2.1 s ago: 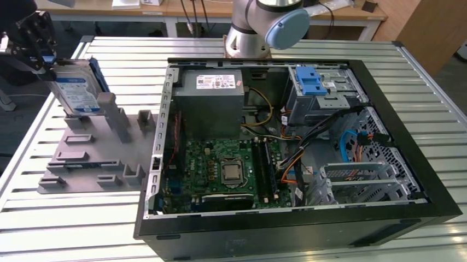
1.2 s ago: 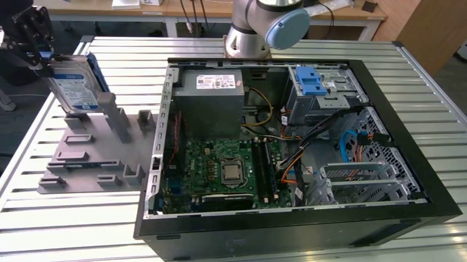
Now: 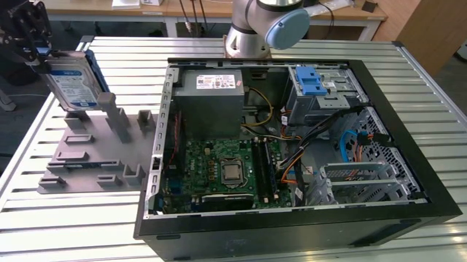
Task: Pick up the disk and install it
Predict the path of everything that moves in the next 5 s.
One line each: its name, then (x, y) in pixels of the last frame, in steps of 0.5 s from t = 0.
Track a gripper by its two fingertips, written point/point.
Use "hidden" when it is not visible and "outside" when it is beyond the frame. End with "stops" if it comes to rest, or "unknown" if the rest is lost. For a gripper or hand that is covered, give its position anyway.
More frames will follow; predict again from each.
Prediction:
hard disk in blue caddy: (76, 82) (75, 80) (74, 79) (73, 77) (73, 76) (72, 74) (71, 73) (70, 71) (69, 70) (68, 67) (67, 65)
gripper: (54, 67)/(48, 76) (53, 65)/(47, 74) (52, 64)/(46, 73) (51, 63)/(45, 72) (50, 61)/(44, 70) (49, 59)/(43, 68) (48, 58)/(42, 67) (47, 56)/(40, 65) (45, 54)/(39, 63) (44, 51)/(37, 60) (42, 49)/(36, 58)

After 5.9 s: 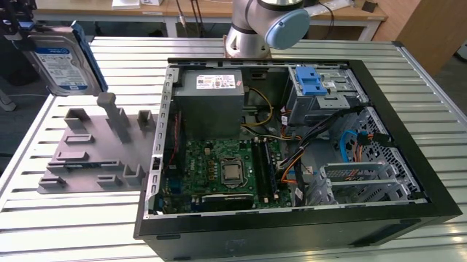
hard disk in blue caddy: (64, 60) (63, 58) (61, 55) (59, 52) (57, 49) (56, 46) (54, 44) (53, 41) (51, 38) (50, 36) (49, 35)
gripper: (39, 45)/(33, 54) (38, 42)/(31, 51) (36, 40)/(29, 49) (34, 37)/(27, 45) (31, 32)/(23, 41) (28, 28)/(21, 37) (26, 25)/(18, 34) (24, 22)/(16, 31) (23, 20)/(14, 28) (21, 17)/(12, 25) (20, 15)/(11, 24)

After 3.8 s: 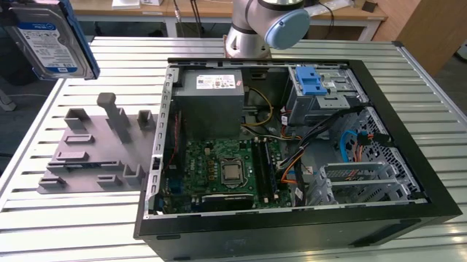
hard disk in blue caddy: (52, 39) (50, 37) (49, 35) (49, 34) (48, 33) (48, 32) (47, 32) (47, 31) stops
gripper: (23, 21)/(15, 29) (21, 18)/(13, 26) (20, 15)/(11, 24) (19, 14)/(11, 23) (19, 14)/(10, 22) (18, 13)/(10, 21) (18, 12)/(9, 21) (17, 11)/(9, 20) stops

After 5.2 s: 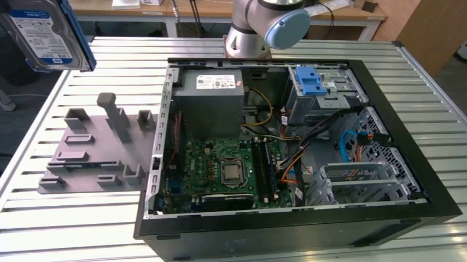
hard disk in blue caddy: (45, 28) (44, 27) (44, 27) (43, 25) (42, 24) (41, 22) (39, 20) (38, 17) (36, 14) (34, 11) (31, 8)
gripper: (15, 8)/(6, 17) (15, 8)/(6, 16) (14, 7)/(5, 15) (14, 6)/(5, 15) (13, 5)/(4, 13) (12, 3)/(3, 11) (10, 1)/(1, 9) outside outside outside outside

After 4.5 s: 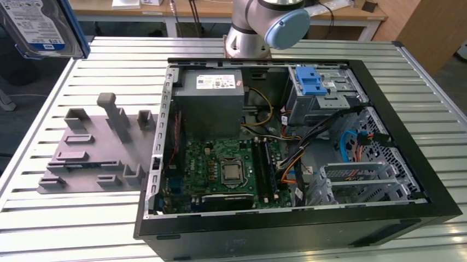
hard disk in blue caddy: (34, 11) (31, 8) (29, 5) (26, 2) hidden hidden hidden hidden hidden hidden hidden

